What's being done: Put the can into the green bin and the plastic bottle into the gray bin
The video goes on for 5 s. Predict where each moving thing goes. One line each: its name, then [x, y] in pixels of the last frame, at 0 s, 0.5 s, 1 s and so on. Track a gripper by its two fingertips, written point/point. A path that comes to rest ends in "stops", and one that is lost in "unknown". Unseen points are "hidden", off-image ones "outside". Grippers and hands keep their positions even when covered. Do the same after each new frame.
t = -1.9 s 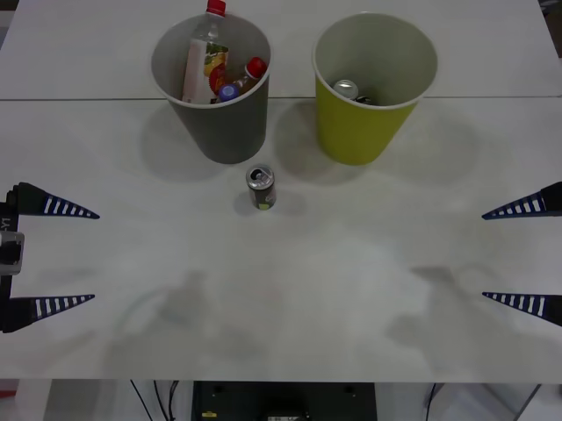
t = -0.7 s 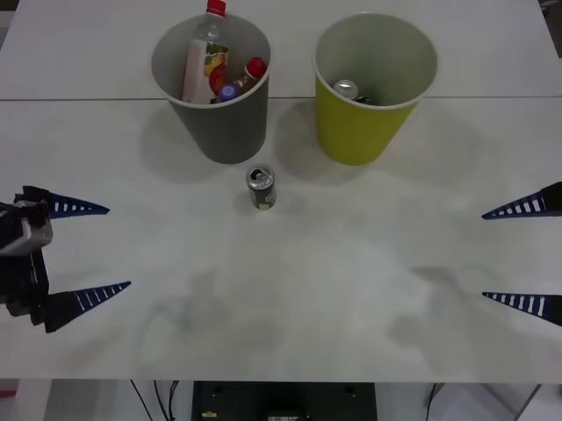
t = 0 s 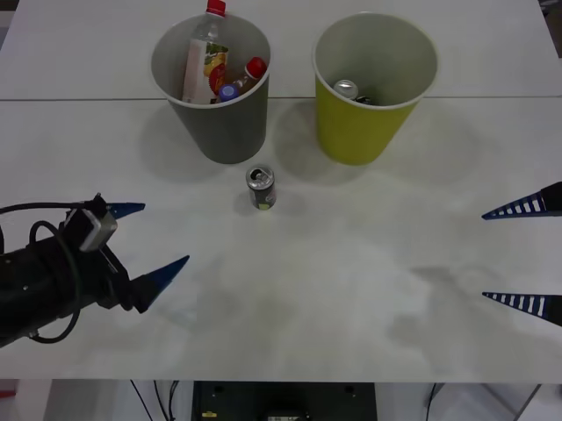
black and green soda can: [262, 187] [262, 187] [262, 187] [262, 187] [262, 187] [262, 187] [264, 188] [267, 189] [266, 190] [249, 191] [232, 192]
robot's left gripper: [184, 257]/[143, 210] [218, 250]/[175, 209] [242, 244]/[200, 207] [262, 235]/[219, 203] [275, 219]/[232, 191] [286, 205]/[243, 178] [294, 199]/[252, 172] [295, 193]/[259, 169] [279, 182]/[274, 179] [271, 185]/[268, 183] [247, 199]/[245, 196]

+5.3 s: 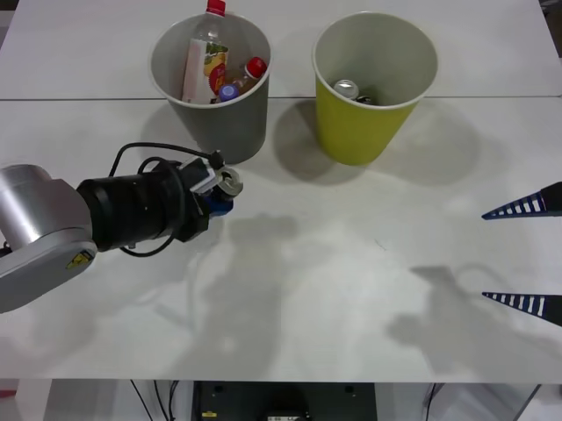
black and green soda can: [220, 193] [196, 174] [185, 120] [289, 39] [370, 6] [408, 7] [401, 12] [373, 98] stops
robot's left gripper: [227, 193]/[226, 189] [205, 175]/[204, 172] [201, 123]/[199, 119] [307, 40]/[305, 36] [385, 13]/[382, 10] outside [419, 11]/outside [414, 32]/outside [342, 22]/outside [265, 74]/[243, 20] [205, 124]/[189, 61]

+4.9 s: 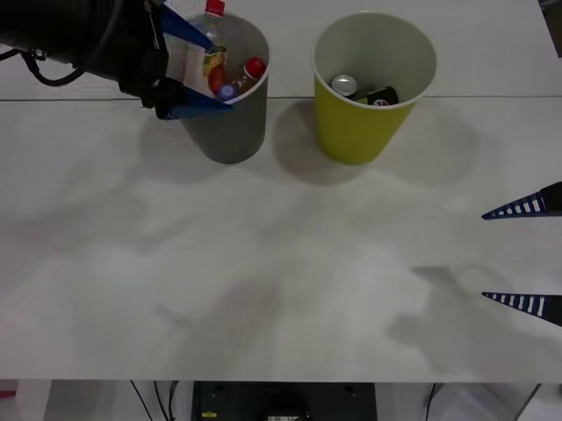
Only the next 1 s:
robot's left gripper: [222, 107]/[203, 47] [164, 172]/[155, 104] [119, 235]/[122, 160]

